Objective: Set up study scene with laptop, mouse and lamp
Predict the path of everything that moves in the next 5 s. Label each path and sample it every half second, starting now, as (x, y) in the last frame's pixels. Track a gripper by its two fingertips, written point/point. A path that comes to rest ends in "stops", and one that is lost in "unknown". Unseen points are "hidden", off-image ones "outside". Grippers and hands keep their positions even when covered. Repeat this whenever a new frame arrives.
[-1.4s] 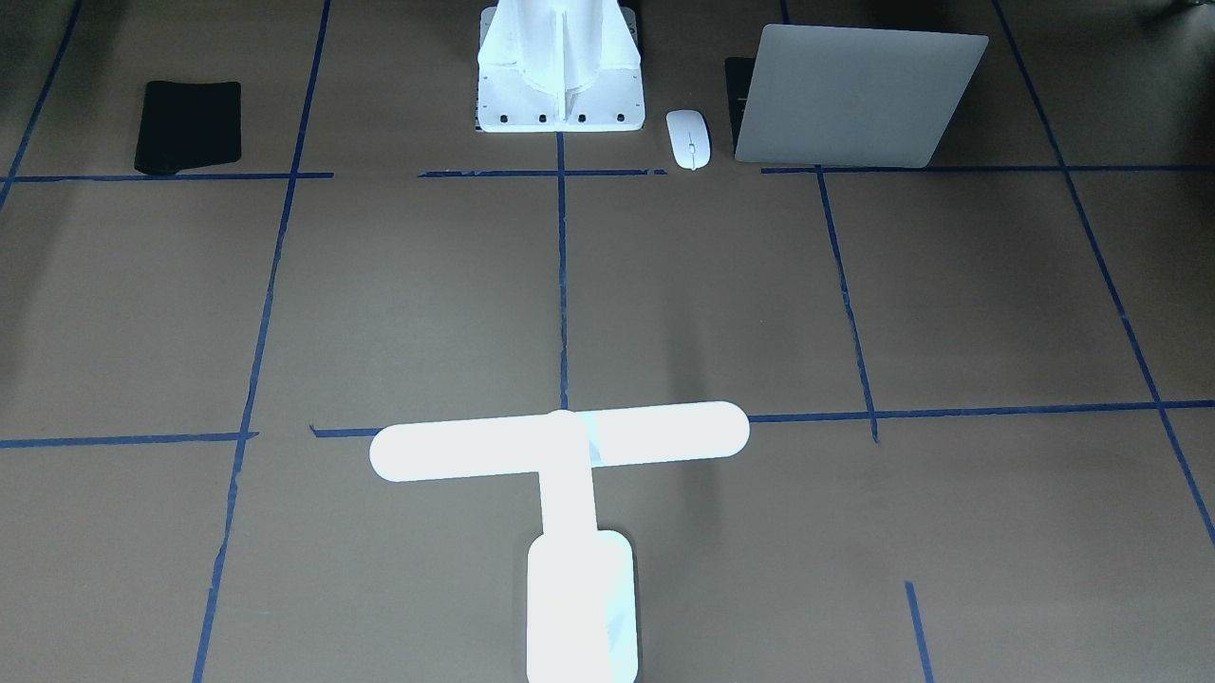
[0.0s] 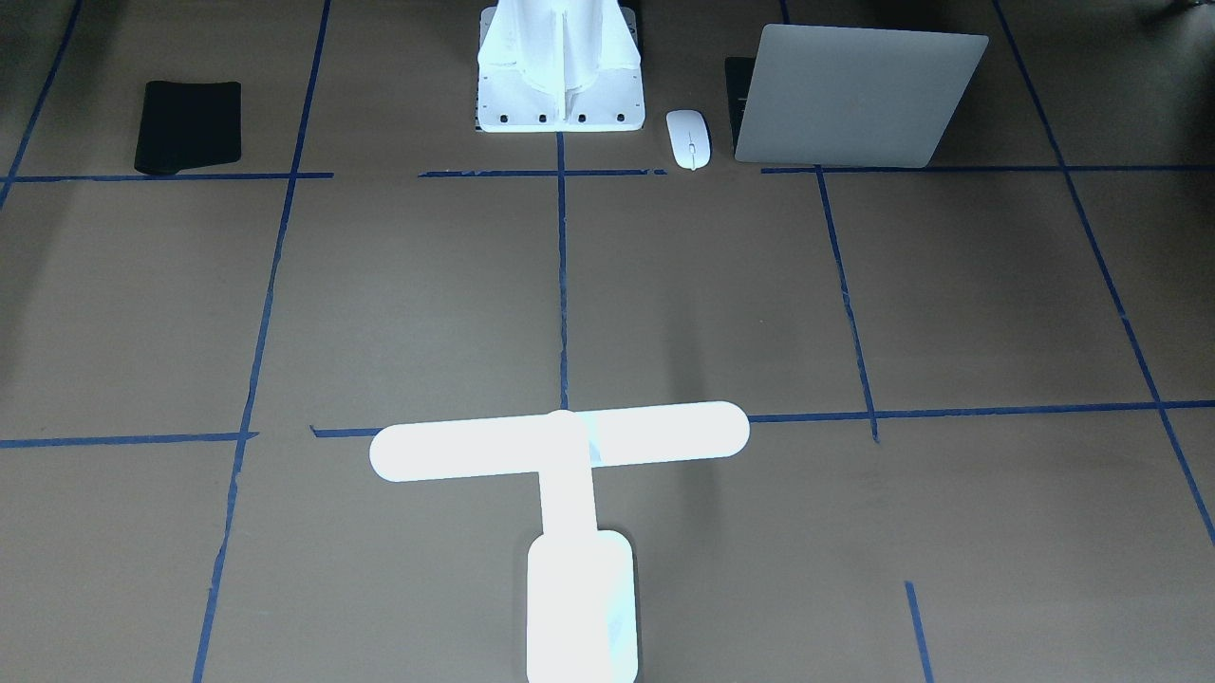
robot's left gripper: outside outside outside (1211, 63)/(1149, 83) (1074, 16)/(1029, 51) (981, 1)/(952, 50) (920, 3)/(904, 58) (892, 4)/(888, 60) (871, 6)/(873, 60) (865, 6)/(868, 60) (856, 6)/(856, 60)

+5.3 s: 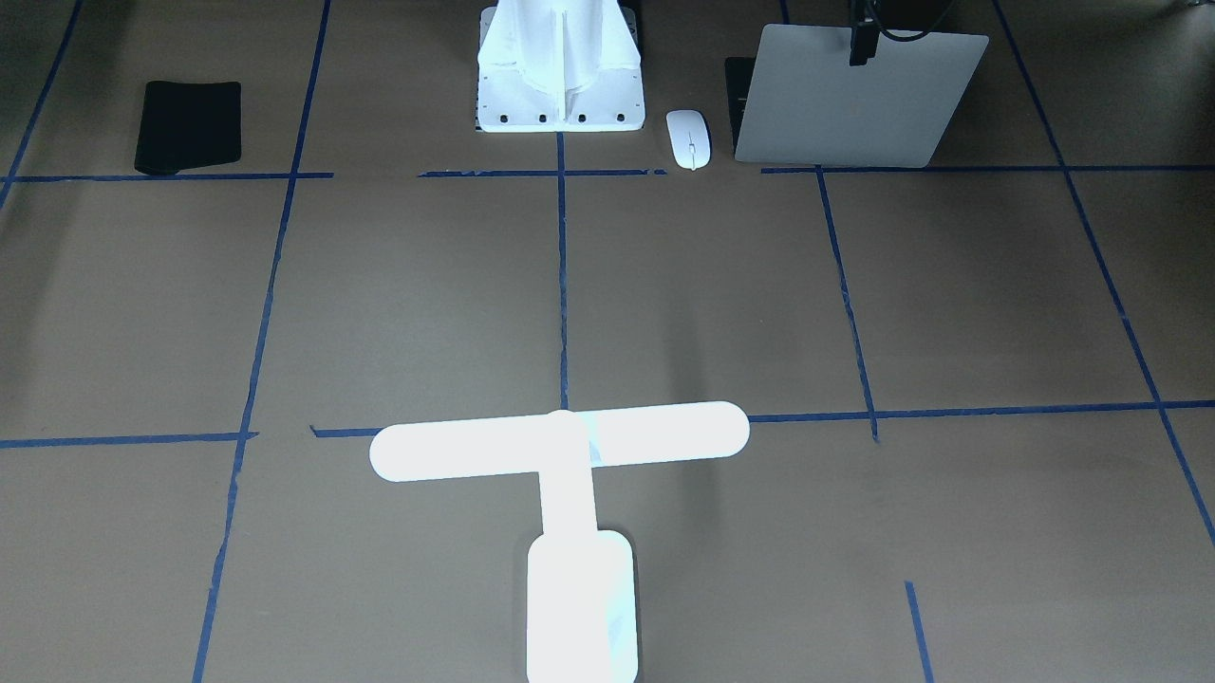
silver laptop: (847, 97) (847, 98) (851, 109) (868, 148) (884, 187) (870, 239) (827, 303) (752, 322) (670, 331) (592, 340) (591, 340)
robot's left gripper: (857, 9)/(857, 63) (860, 27)/(863, 63) (868, 51)/(869, 58) (895, 71)/(896, 74) (922, 114)/(923, 118) (912, 214)/(913, 217) (856, 274)/(857, 278) (749, 303)/(750, 306) (615, 316)/(616, 320) (587, 326)/(587, 330) (586, 342)/(587, 350)

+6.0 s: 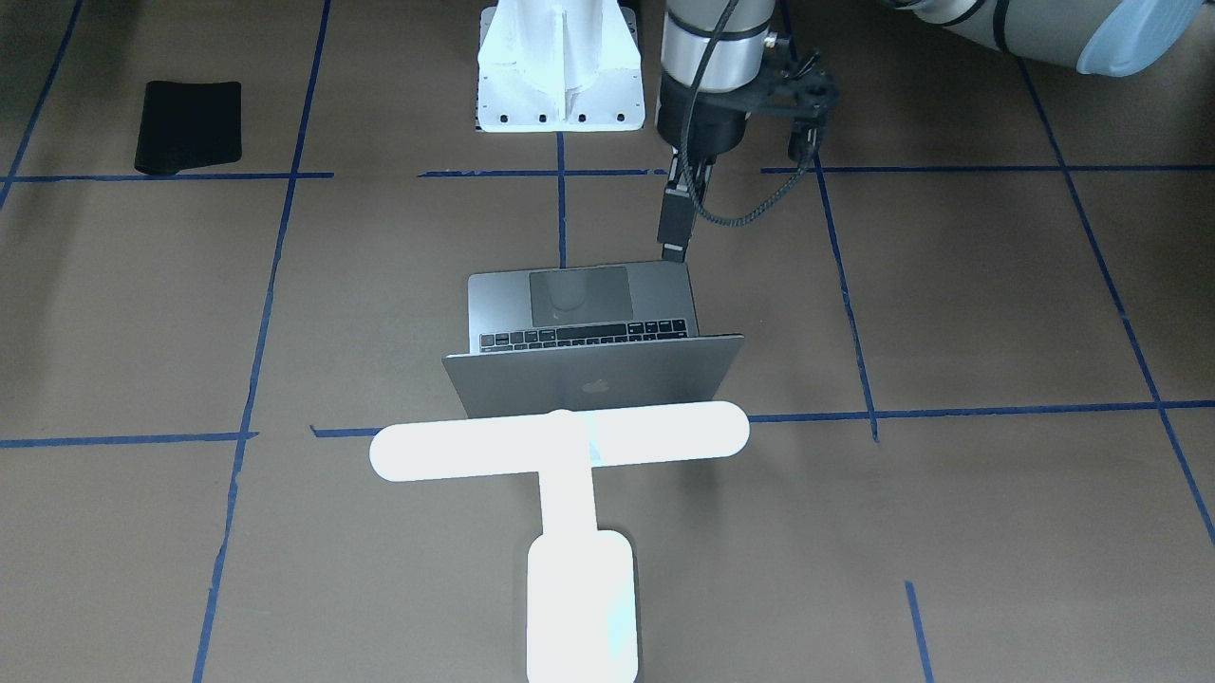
robot's left gripper: (692, 201)/(673, 259) (719, 126)/(672, 164) (730, 88)/(672, 111) (726, 79)/(667, 100) (723, 73)/(665, 92) (721, 68)/(662, 87) (721, 66)/(661, 84) (724, 62)/(664, 80) stops
robot's right gripper: outside outside (61, 229)/(3, 231) (153, 175)/(94, 178) (183, 144)/(126, 144) (161, 131)/(101, 131) (184, 137)/(125, 136) (185, 133)/(127, 130) (168, 130)/(115, 126) (162, 133)/(130, 130) (160, 133)/(136, 131)

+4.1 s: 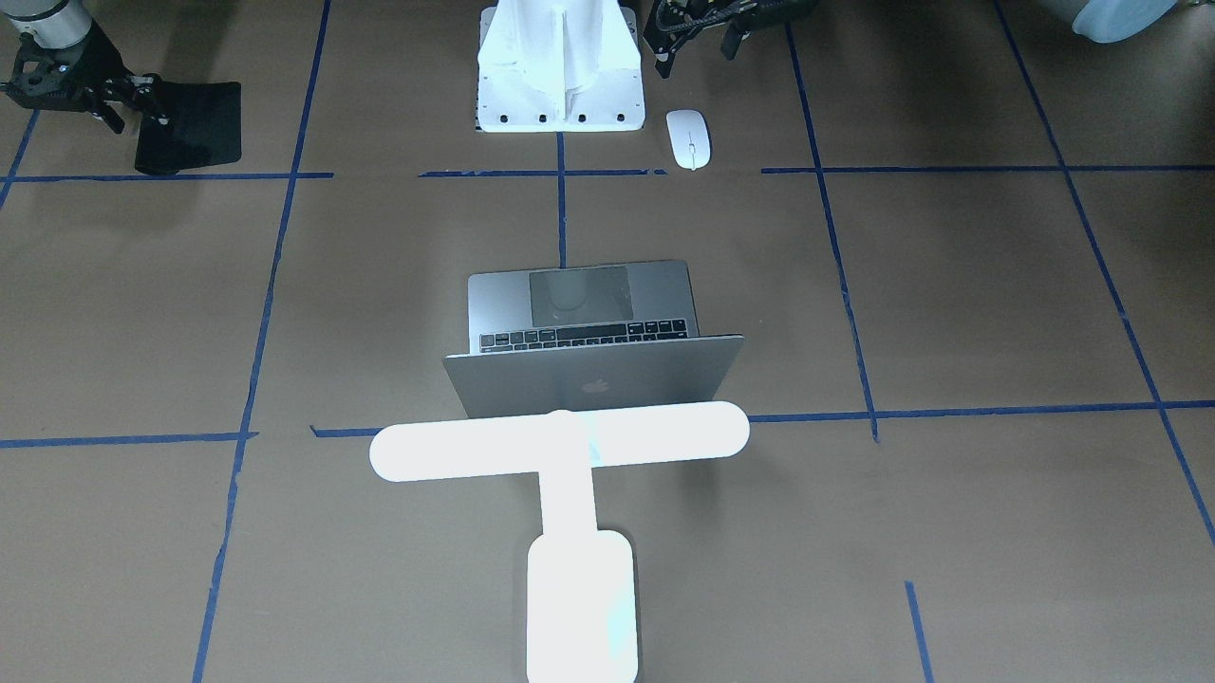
black mouse pad: (190, 125) (190, 125) (194, 129) (199, 132) (242, 163) (288, 198) (327, 242) (365, 286) (396, 326) (407, 348) (405, 350)
robot's right gripper: (166, 131)/(118, 127) (161, 133)/(133, 131) (158, 133)/(138, 132) (154, 139)/(153, 139) (200, 165)/(199, 165) (248, 190)/(247, 190) (284, 217)/(283, 217) (326, 274)/(326, 274) (355, 331)/(354, 331) (366, 352)/(365, 352) (355, 348)/(325, 351)

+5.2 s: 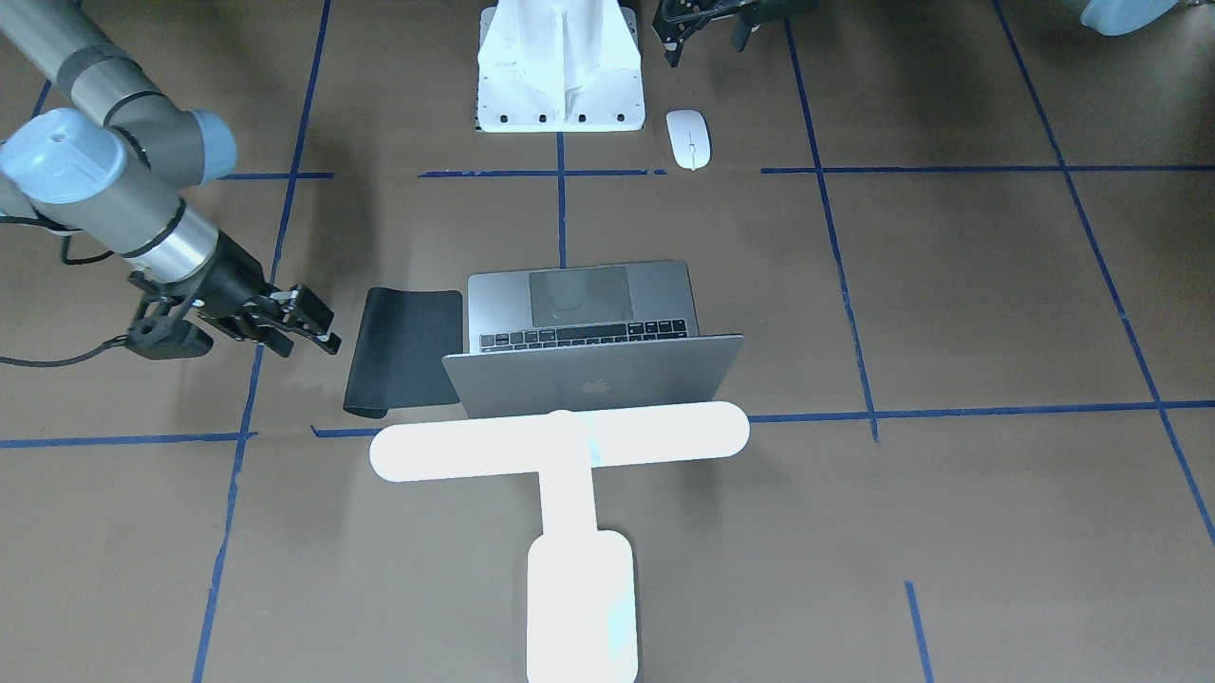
white computer mouse: (687, 139) (687, 139) (687, 139) (687, 139) (687, 139) (687, 139) (685, 140) (682, 141) (673, 133) (661, 126) (596, 160)
robot's left gripper: (733, 50)/(673, 64) (724, 66)/(663, 74) (717, 110)/(661, 115) (721, 121)/(666, 128) (719, 124)/(665, 131) (713, 128)/(660, 135) (706, 134)/(654, 140) (700, 141)/(662, 146) (706, 135)/(670, 141) (678, 125)/(638, 128) (613, 157)/(570, 157)
robot's right gripper: (336, 349)/(294, 352) (263, 351)/(203, 354) (198, 317)/(121, 321) (114, 272)/(21, 274) (81, 251)/outside (81, 247)/outside (81, 246)/outside (81, 247)/outside (77, 245)/outside (52, 224)/outside outside

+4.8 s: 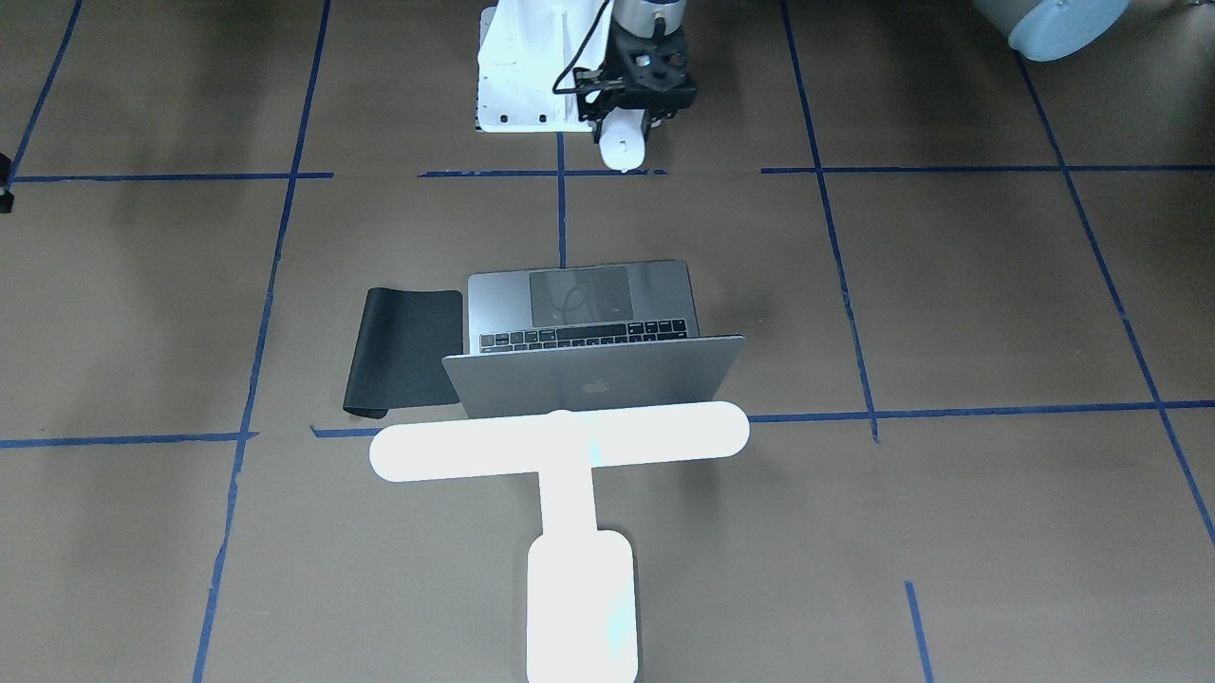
white computer mouse: (623, 139) (549, 199) (473, 256) (414, 305) (408, 333) (403, 357) stops
robot's left gripper: (639, 140)/(597, 141) (571, 199)/(527, 199) (482, 266)/(435, 266) (436, 306)/(389, 305) (435, 330)/(388, 330) (444, 336)/(379, 336) (443, 327)/(371, 327) (503, 269)/(432, 270) (610, 210)/(540, 209) (741, 174)/(669, 168) (890, 178)/(817, 174)
robot's right gripper: (4, 204)/outside outside outside outside outside outside outside outside outside outside outside

